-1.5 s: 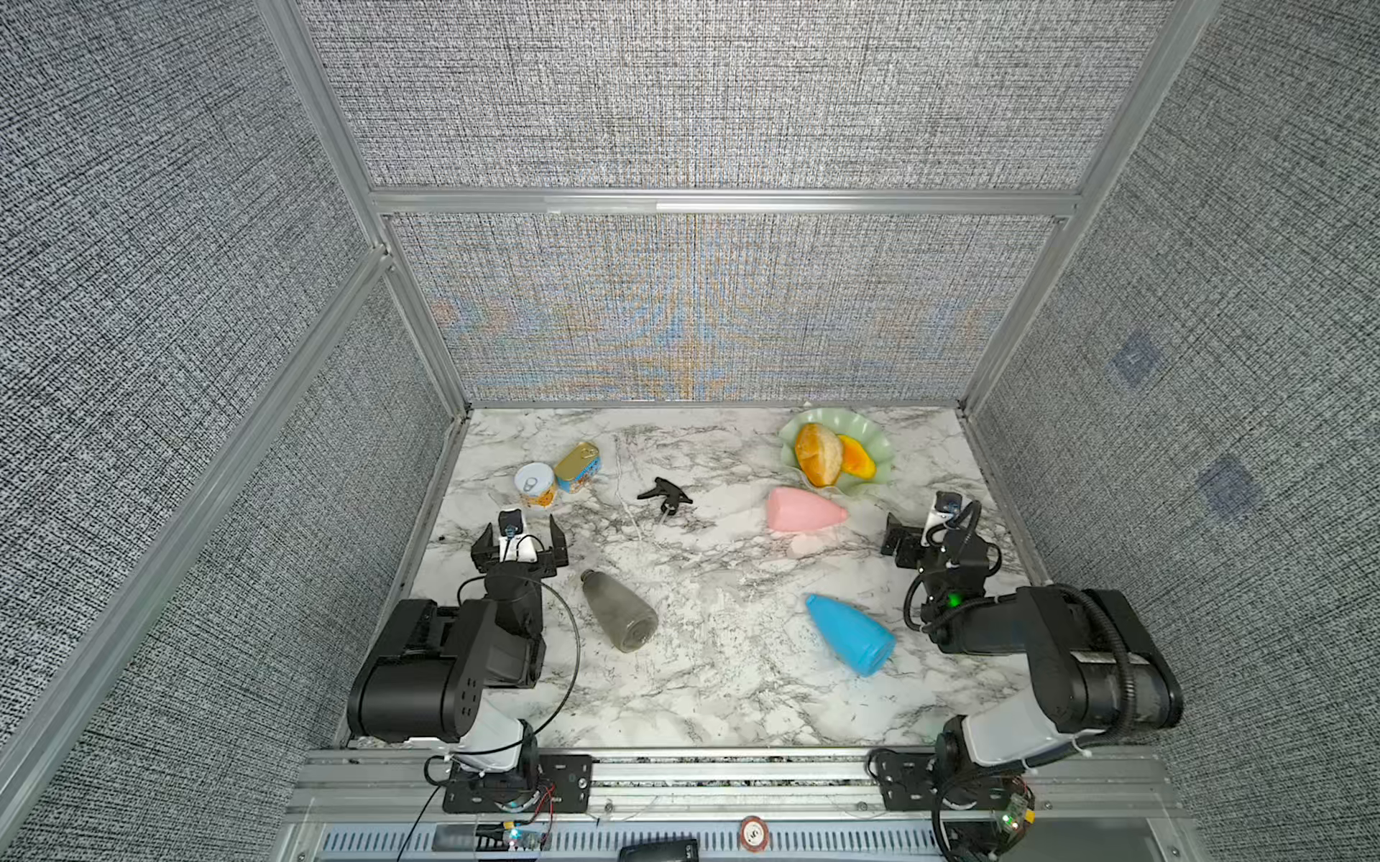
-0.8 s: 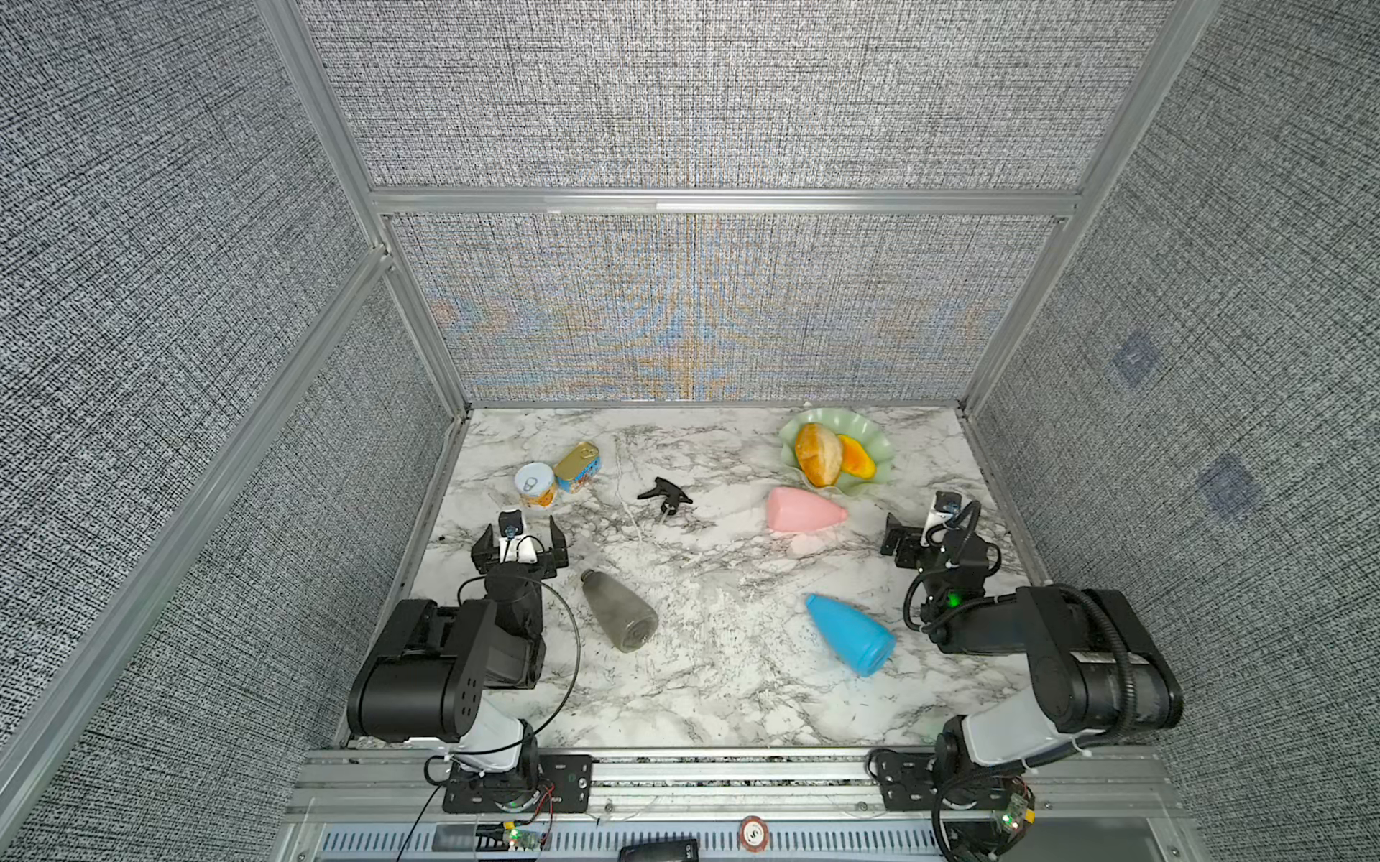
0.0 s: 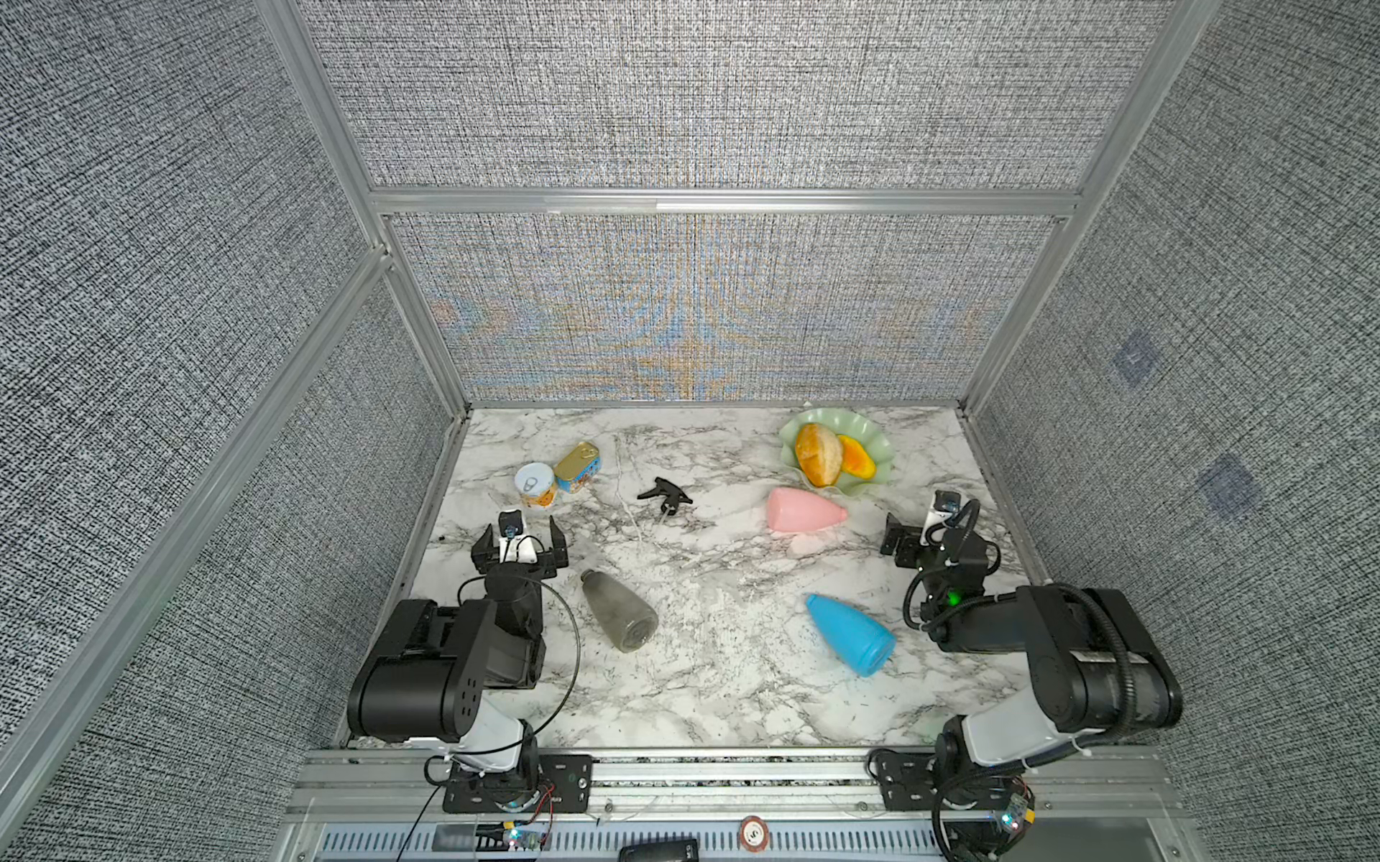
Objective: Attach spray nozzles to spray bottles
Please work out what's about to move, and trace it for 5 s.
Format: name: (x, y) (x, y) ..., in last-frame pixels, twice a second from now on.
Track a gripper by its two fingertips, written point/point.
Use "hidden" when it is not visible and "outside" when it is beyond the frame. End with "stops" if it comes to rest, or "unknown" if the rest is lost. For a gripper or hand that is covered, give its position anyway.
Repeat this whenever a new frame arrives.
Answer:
robot's left gripper: (493, 527)/(550, 520) (493, 527)/(550, 520) (493, 527)/(550, 520) (476, 496)/(539, 486) (450, 400)/(512, 381) (577, 428)/(608, 418) (584, 429)/(614, 422) stops
robot's right gripper: (890, 515)/(943, 521) (890, 517)/(943, 523) (890, 517)/(943, 523) (908, 454)/(967, 467) (823, 433)/(880, 439) (790, 590)/(840, 559) (805, 618)/(856, 594) (816, 629)/(868, 609) (824, 620)/(874, 610) (823, 622)/(875, 616) (817, 627)/(859, 625)

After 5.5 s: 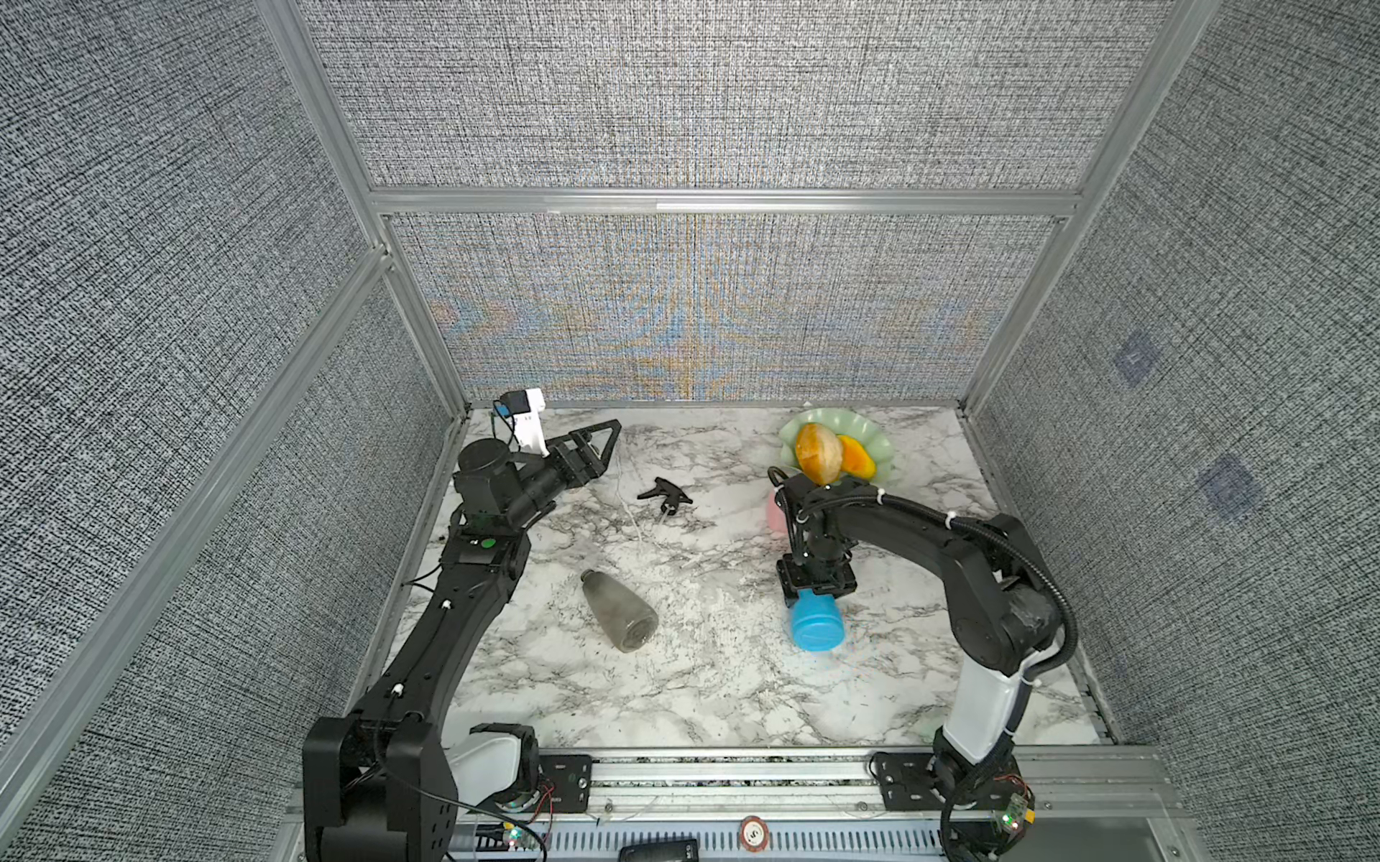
blue spray bottle: (817, 610) (815, 609) (814, 608) (804, 586) (772, 509) (741, 463) (716, 460) (701, 467) (694, 468) (686, 466) (674, 460)
robot's left gripper: (590, 433)/(618, 425) (588, 431)/(617, 423) (593, 432)/(621, 425) (596, 436)/(624, 428) (615, 450)/(642, 450) (691, 466)/(714, 504) (703, 477)/(725, 517) (706, 478)/(726, 516) (704, 478)/(724, 513) (704, 476)/(722, 508) (685, 467)/(711, 497)
robot's right gripper: (790, 603)/(828, 598) (786, 608)/(838, 599) (783, 602)/(824, 597) (778, 584)/(814, 581) (742, 501)/(777, 498) (720, 428)/(756, 423) (682, 444)/(719, 432) (672, 450)/(708, 435) (667, 454)/(703, 438) (663, 456)/(700, 439) (667, 449)/(712, 427)

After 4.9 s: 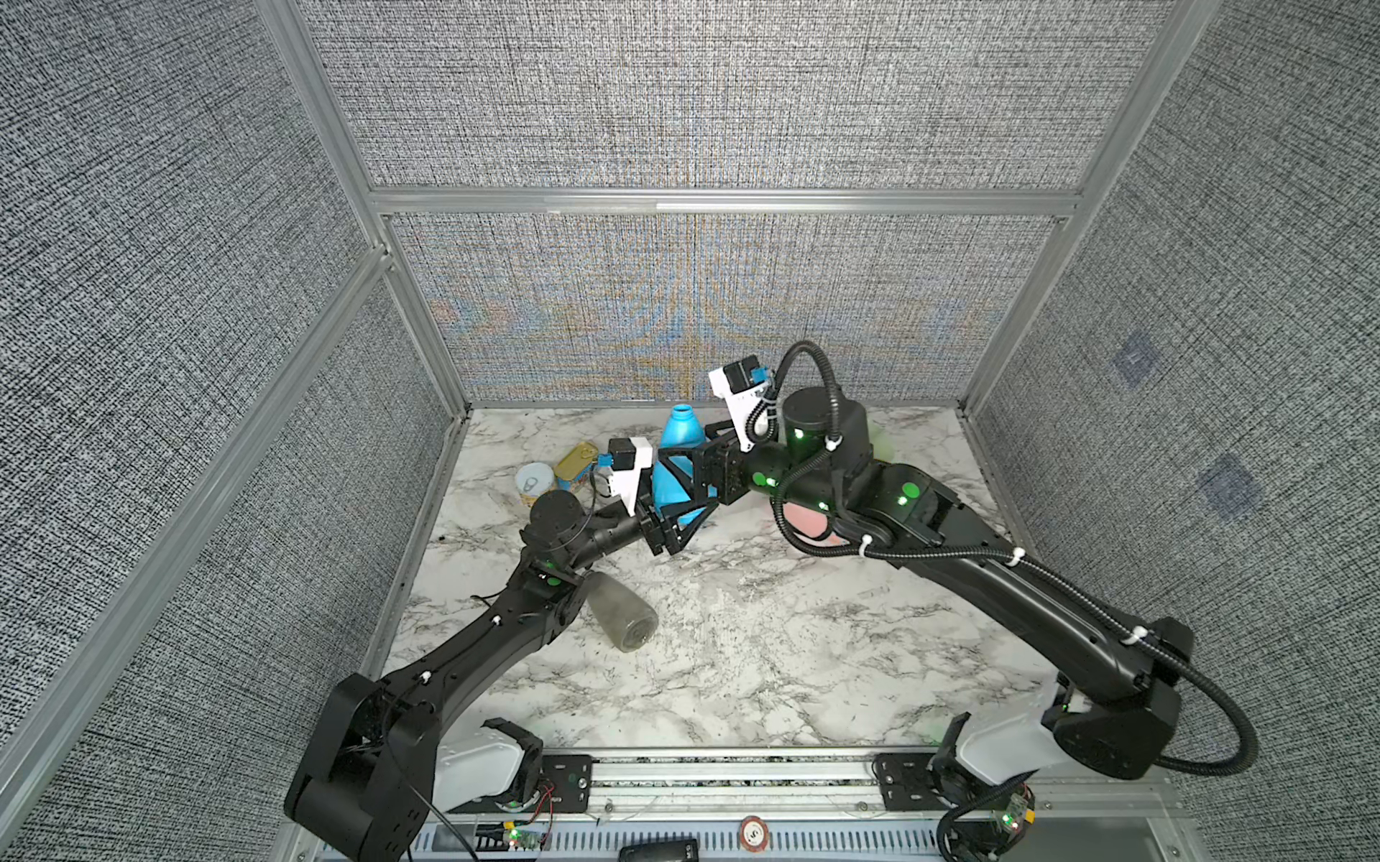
blue spray bottle: (679, 463) (651, 448) (636, 468) (630, 463) (634, 463) (639, 467) (643, 470) (646, 472) (647, 472) (649, 474) (661, 480)
white spray nozzle: (735, 588) (735, 588) (735, 588) (735, 588) (735, 588) (739, 590) (742, 590) (744, 589) (740, 583) (745, 573) (747, 474)
robot's left gripper: (692, 469)/(715, 500) (649, 437)/(688, 470) (631, 445)/(675, 480) (625, 444)/(670, 477) (631, 444)/(675, 478) (636, 447)/(679, 483) (641, 450)/(683, 486) (643, 450)/(685, 487) stops
robot's right gripper: (661, 452)/(705, 430) (764, 464)/(804, 457) (757, 569)/(782, 565) (697, 583)/(718, 582) (699, 595)/(720, 596) (705, 592)/(725, 593) (730, 600)/(752, 597) (729, 595)/(754, 589) (726, 588)/(749, 583) (733, 584)/(748, 581) (721, 500)/(736, 498)

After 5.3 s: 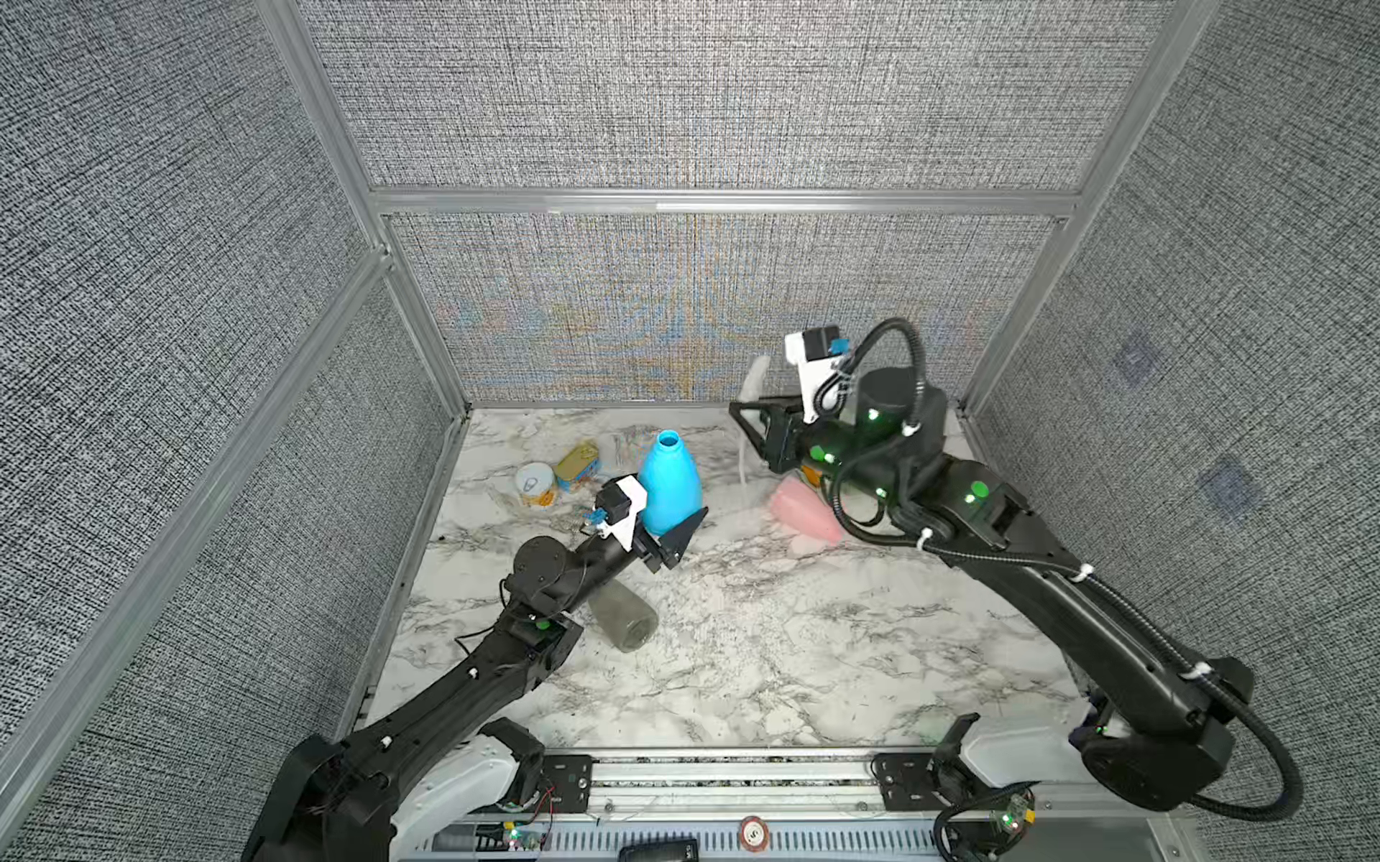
white spray nozzle: (748, 401) (740, 300) (715, 347) (690, 394) (685, 409) (685, 415) (684, 418) (680, 418) (674, 415) stops
robot's right gripper: (734, 405)/(750, 401) (722, 308)/(735, 301) (696, 341)/(708, 334) (674, 411)/(685, 401) (666, 428)/(678, 417) (667, 437)/(679, 425) (661, 439)/(675, 426) (655, 436)/(673, 428) (646, 445)/(673, 436) (638, 454)/(671, 440) (636, 492)/(670, 470)

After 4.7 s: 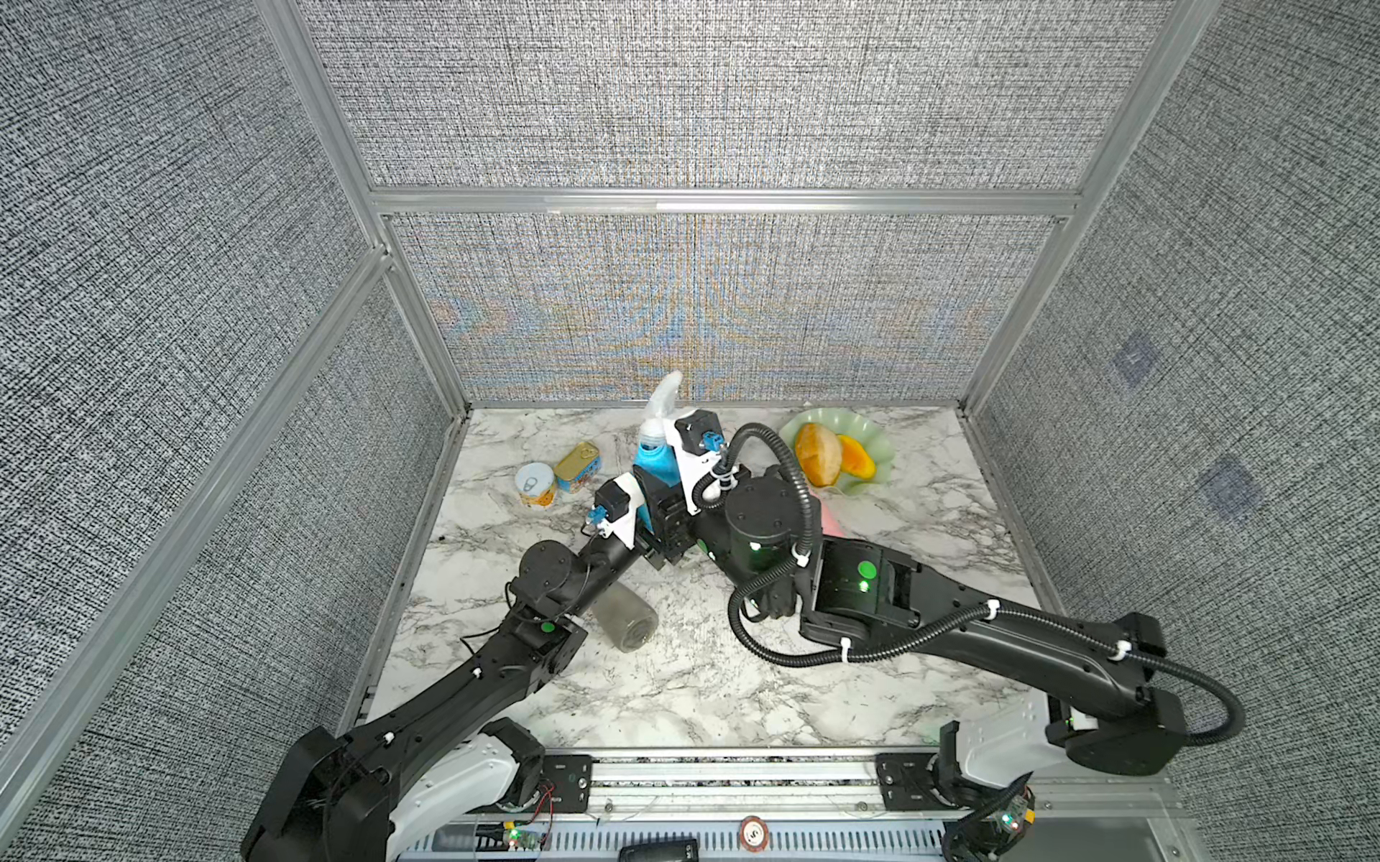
robot's right gripper: (634, 469)/(671, 450) (666, 506)/(698, 484) (732, 444)/(758, 423) (681, 392)/(722, 375) (654, 382)/(698, 370) (654, 389)/(682, 382) (655, 395)/(669, 391) (654, 411)/(666, 404) (654, 419)/(665, 410) (643, 410)/(658, 407) (640, 413)/(656, 412)

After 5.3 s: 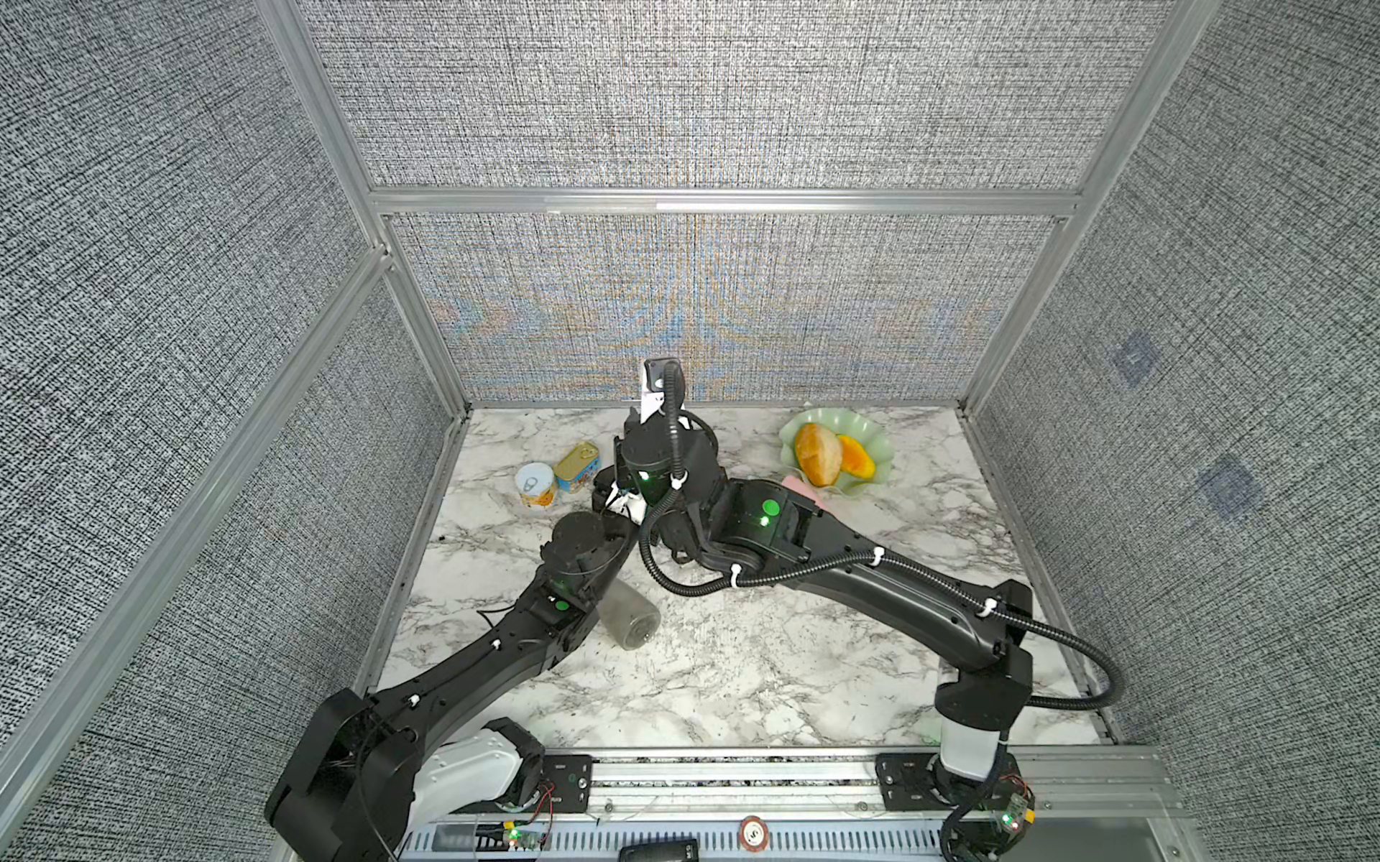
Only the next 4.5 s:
blue spray bottle: (651, 476) (650, 476) (653, 476) (662, 473) (674, 474) stops
robot's left gripper: (640, 455)/(684, 478) (641, 451)/(685, 475) (647, 447)/(690, 473) (653, 448)/(695, 475) (669, 454)/(707, 485) (686, 458)/(720, 492) stops
robot's right gripper: (630, 413)/(653, 410) (616, 430)/(658, 420) (636, 456)/(682, 442) (653, 476)/(698, 453) (751, 461)/(795, 426) (691, 452)/(724, 406) (670, 434)/(695, 400) (666, 430)/(682, 407) (667, 431)/(676, 418) (661, 430)/(672, 419)

